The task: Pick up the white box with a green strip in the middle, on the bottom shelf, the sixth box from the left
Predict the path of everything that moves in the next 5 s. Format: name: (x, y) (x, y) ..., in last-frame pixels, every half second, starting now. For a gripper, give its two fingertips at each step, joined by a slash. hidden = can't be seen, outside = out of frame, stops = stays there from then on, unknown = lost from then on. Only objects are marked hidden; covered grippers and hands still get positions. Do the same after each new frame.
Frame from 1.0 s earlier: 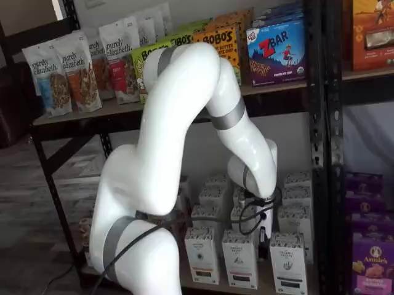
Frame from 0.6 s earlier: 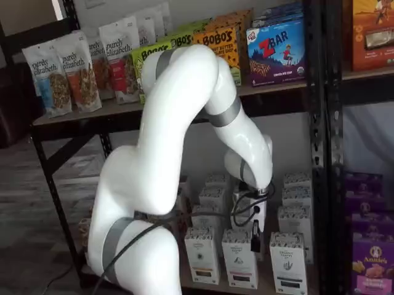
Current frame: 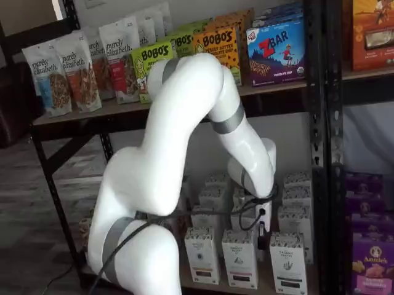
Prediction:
white box with green strip: (289, 264) (289, 264) (289, 264) (289, 264) (289, 264) (289, 264) (289, 264) (288, 264) (285, 268) (279, 274) (269, 280)
gripper: (262, 245)/(264, 223) (268, 245)/(269, 224) (272, 248)/(273, 227) (275, 251)/(275, 230) (276, 254)/(277, 234) (277, 253)/(278, 236) (277, 251)/(277, 235) (277, 249)/(278, 237) (275, 251)/(276, 239) (267, 260)/(268, 248) (258, 265)/(259, 252)

